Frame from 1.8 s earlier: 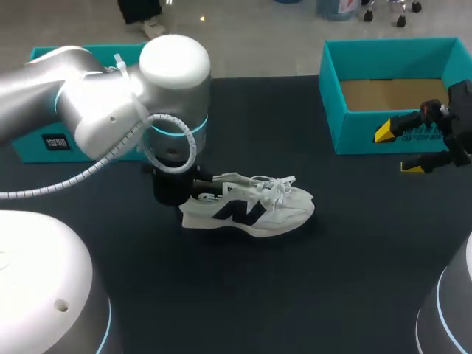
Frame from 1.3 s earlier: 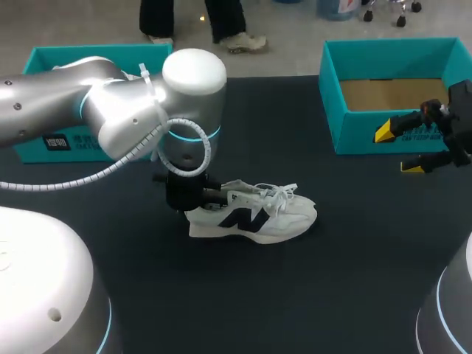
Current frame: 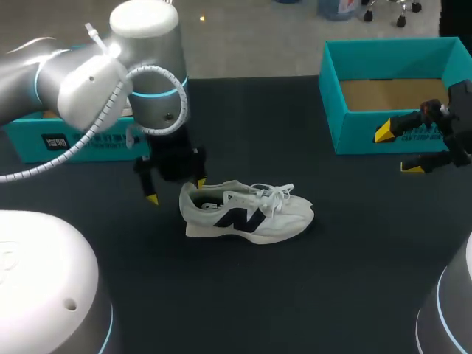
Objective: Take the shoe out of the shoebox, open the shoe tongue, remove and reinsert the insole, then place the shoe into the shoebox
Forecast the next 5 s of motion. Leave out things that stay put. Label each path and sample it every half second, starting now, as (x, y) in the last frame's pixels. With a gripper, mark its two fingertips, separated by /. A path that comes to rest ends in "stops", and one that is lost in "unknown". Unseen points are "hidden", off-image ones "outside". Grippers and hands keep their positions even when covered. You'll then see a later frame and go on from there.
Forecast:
robot's left gripper: (194, 189)/(157, 201) (185, 176)/(153, 199) (156, 172)/(131, 204) (149, 178)/(138, 213) (156, 189)/(153, 223) (156, 189)/(153, 221) (175, 189)/(173, 220) (189, 195)/(186, 224) (200, 198)/(196, 227) (204, 201)/(202, 228) (201, 202)/(202, 228)

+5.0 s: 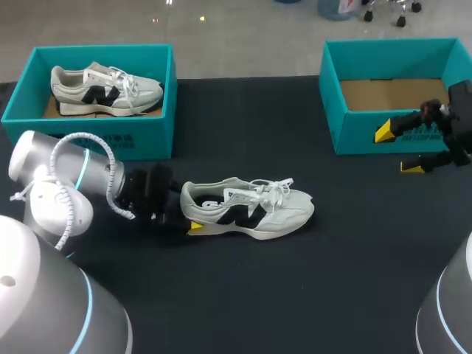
robot's right gripper: (377, 140)/(399, 166) (377, 140)/(399, 166) (339, 144)/(369, 170) (301, 162)/(338, 179) (276, 170)/(316, 183) (270, 169)/(310, 179) (239, 169)/(281, 178) (218, 181)/(259, 185) (211, 186)/(252, 186) (219, 191)/(258, 189) (218, 199)/(255, 194)

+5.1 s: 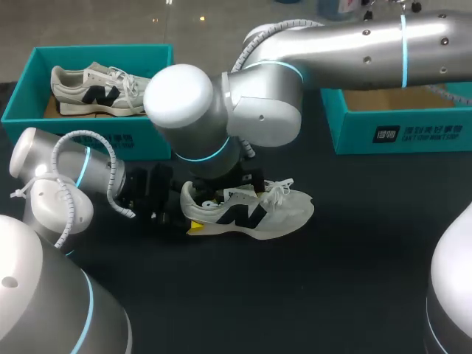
robot's right gripper: (218, 201)/(255, 195) (231, 198)/(265, 189) (237, 191)/(260, 186) (258, 183)/(259, 183) (279, 180)/(280, 180) (296, 193)/(297, 193) (284, 192)/(303, 192) (268, 172)/(306, 172) (239, 155)/(280, 159) (227, 163)/(267, 154) (222, 170)/(256, 148)

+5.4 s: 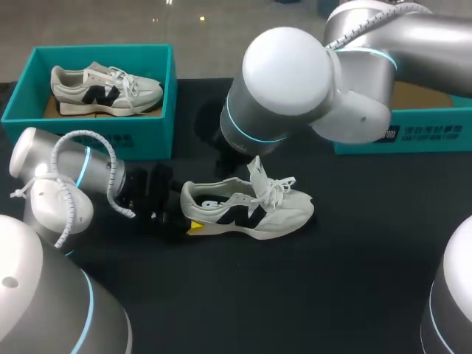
robot's right gripper: (222, 170)/(236, 149) (227, 159)/(228, 159) (225, 172)/(225, 172) (219, 181)/(219, 181) (219, 184)/(219, 184) (221, 191)/(221, 191) (227, 199)/(227, 199) (230, 206)/(230, 206) (228, 202)/(228, 202) (230, 202)/(230, 198) (229, 207)/(231, 198)

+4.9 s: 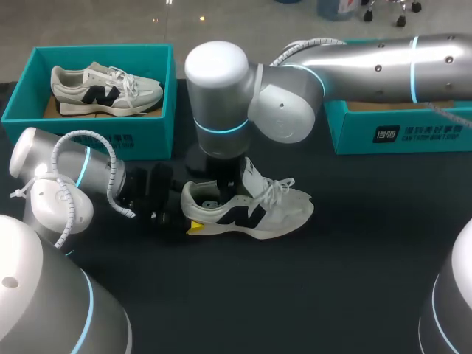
black insole: (245, 212) (245, 212) (245, 211) (247, 205) (244, 205) (240, 205) (235, 205) (235, 205) (233, 204) (230, 203) (225, 196)
robot's right gripper: (230, 205)/(232, 196) (231, 207)/(231, 205) (229, 202)/(229, 202) (238, 190)/(238, 190) (232, 187)/(232, 187) (220, 191)/(220, 191) (228, 197)/(229, 190) (225, 196)/(225, 186) (220, 198)/(219, 193) (218, 188)/(218, 188) (212, 179)/(212, 179)

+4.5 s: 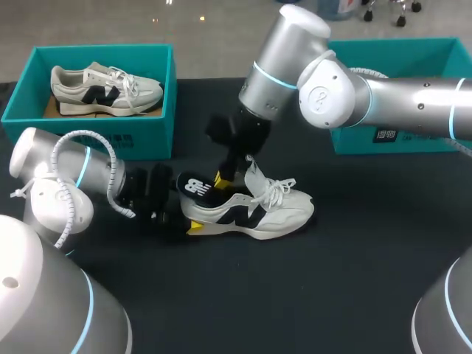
black insole: (230, 203) (225, 196) (221, 189) (217, 181) (214, 173) (210, 157) (206, 137) (202, 116) (199, 93) (226, 58) (258, 66)
robot's right gripper: (218, 188)/(218, 188) (212, 179)/(212, 179) (216, 179)/(216, 179) (218, 171)/(218, 171) (212, 160)/(212, 159) (202, 133)/(202, 132) (199, 98)/(199, 98) (198, 95)/(198, 95) (199, 70)/(199, 70) (228, 32)/(228, 32) (266, 39)/(266, 39)

